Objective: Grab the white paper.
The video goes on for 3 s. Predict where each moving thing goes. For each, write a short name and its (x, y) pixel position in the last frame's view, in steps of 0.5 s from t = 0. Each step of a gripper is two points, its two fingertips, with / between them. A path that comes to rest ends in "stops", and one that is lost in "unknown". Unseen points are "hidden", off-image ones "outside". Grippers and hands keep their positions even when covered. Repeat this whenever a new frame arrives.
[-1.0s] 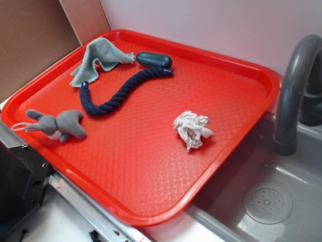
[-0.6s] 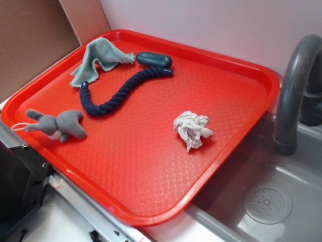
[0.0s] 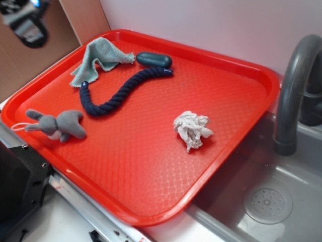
crumpled white paper: (193, 130) (193, 130) (193, 130) (193, 130) (195, 128) (173, 102) (131, 61)
robot's right gripper: (43, 8)/(50, 33) (139, 31)/(129, 62) (195, 73)/(179, 102) (210, 109)/(191, 136) (210, 120)/(192, 144) (206, 124)/(196, 138) (163, 68)/(162, 80)

